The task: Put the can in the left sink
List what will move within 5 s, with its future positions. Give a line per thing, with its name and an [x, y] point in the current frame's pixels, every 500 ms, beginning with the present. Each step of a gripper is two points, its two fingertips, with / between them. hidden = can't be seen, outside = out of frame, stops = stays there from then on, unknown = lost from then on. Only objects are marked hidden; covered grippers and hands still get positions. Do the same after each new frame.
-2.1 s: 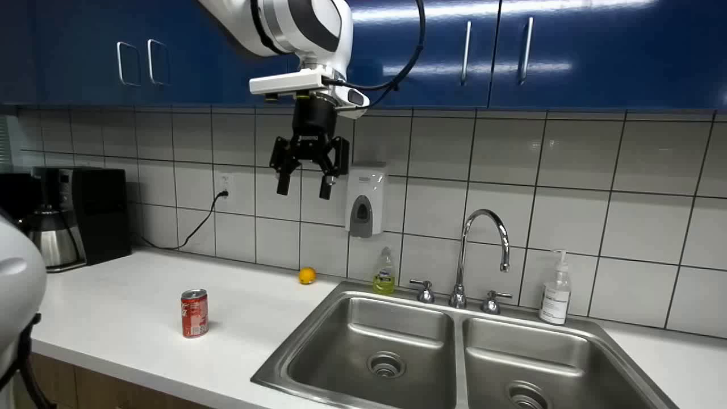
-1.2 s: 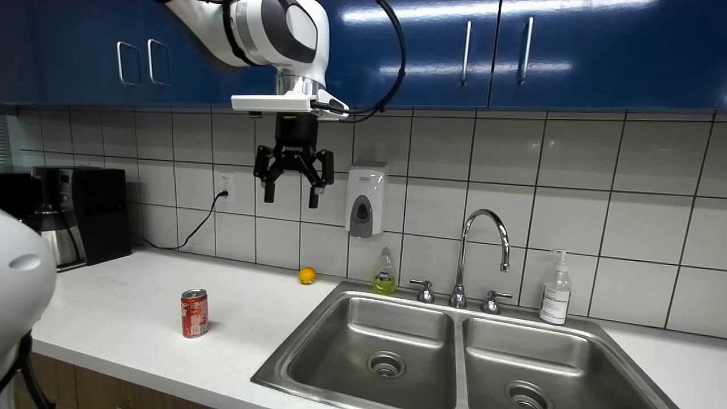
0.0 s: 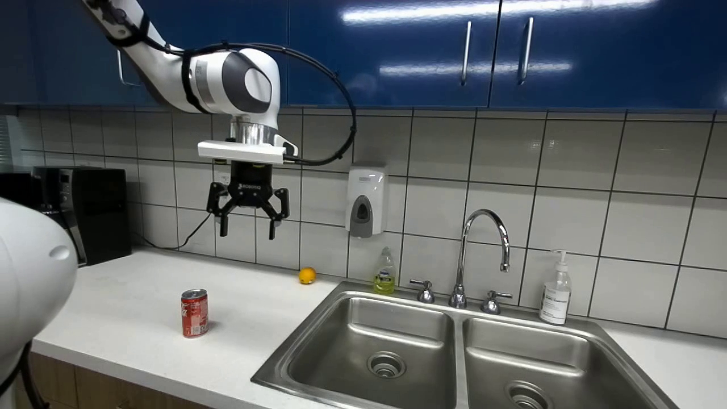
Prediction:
gripper: [271, 238]/[226, 236] [274, 258]/[231, 257] [264, 267]/[219, 264] [240, 265]/[197, 263] [207, 269]/[162, 269] [191, 274]/[146, 273] [194, 290]/[152, 289] [195, 300]/[153, 299] [197, 304]/[157, 302] [204, 306]/[164, 305] [212, 304]/[174, 305]

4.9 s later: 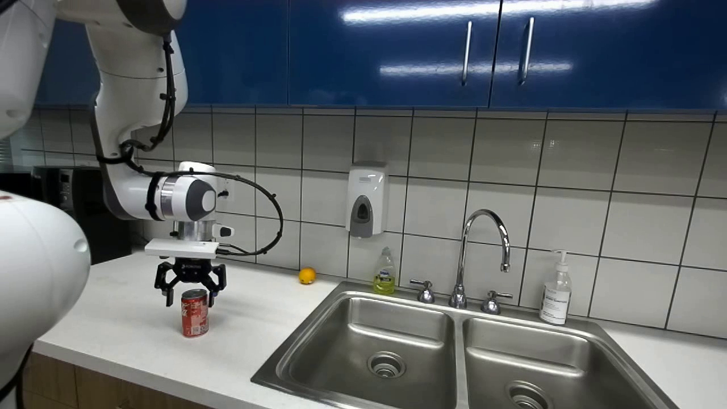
red soda can: [194, 312] [196, 312] [200, 312] [206, 305] [216, 290] [246, 278] [290, 276] [328, 281] [359, 292] [377, 312] [387, 331]
gripper: [210, 305]/[171, 305] [216, 305]/[182, 305] [215, 306]/[190, 307] [218, 303]/[193, 304] [225, 284]/[201, 285] [257, 271]/[235, 272] [300, 272]/[279, 271] [338, 275]/[317, 273] [372, 286]/[353, 283] [392, 308]/[373, 303] [399, 337]/[380, 330]

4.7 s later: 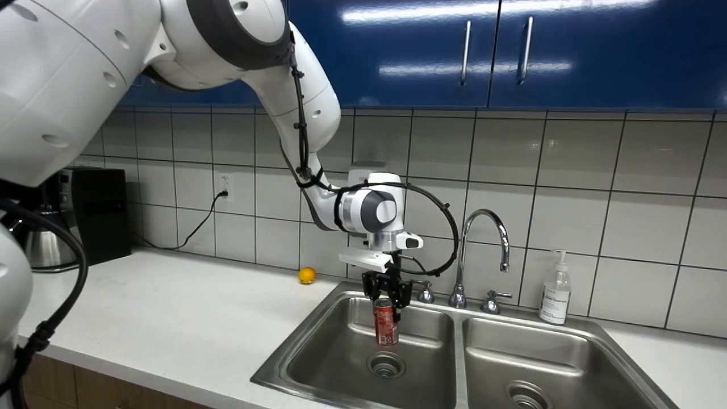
red soda can: [386, 322] [387, 340] [388, 358] [389, 375] stops
gripper: [397, 322]/[378, 315] [399, 350]/[381, 342] [398, 370]/[380, 361] [400, 375]/[382, 366] [402, 376]/[380, 365] [410, 358]/[383, 346] [411, 331]/[383, 321] [404, 327]/[371, 319] [394, 330]/[358, 323] [373, 332]/[332, 324] [352, 318]/[309, 310]

